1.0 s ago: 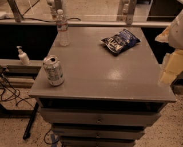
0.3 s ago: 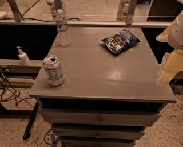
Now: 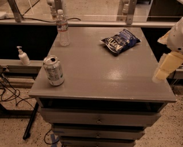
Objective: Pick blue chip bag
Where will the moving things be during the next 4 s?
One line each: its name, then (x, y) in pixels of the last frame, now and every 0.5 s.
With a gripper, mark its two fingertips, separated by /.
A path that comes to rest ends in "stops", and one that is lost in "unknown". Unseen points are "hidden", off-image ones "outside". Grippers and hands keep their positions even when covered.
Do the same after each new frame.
blue chip bag: (121, 42) (121, 42) (121, 42) (121, 42) (121, 42) (120, 40) (119, 39) (117, 39) (115, 38)
robot gripper: (156, 81)/(158, 40) (146, 65)/(156, 31) (137, 56)/(152, 28) (130, 48)/(147, 28) (124, 45)/(143, 30) (123, 43)/(136, 35) (123, 40)/(133, 35) (124, 36)/(130, 33) (126, 33)/(128, 30)

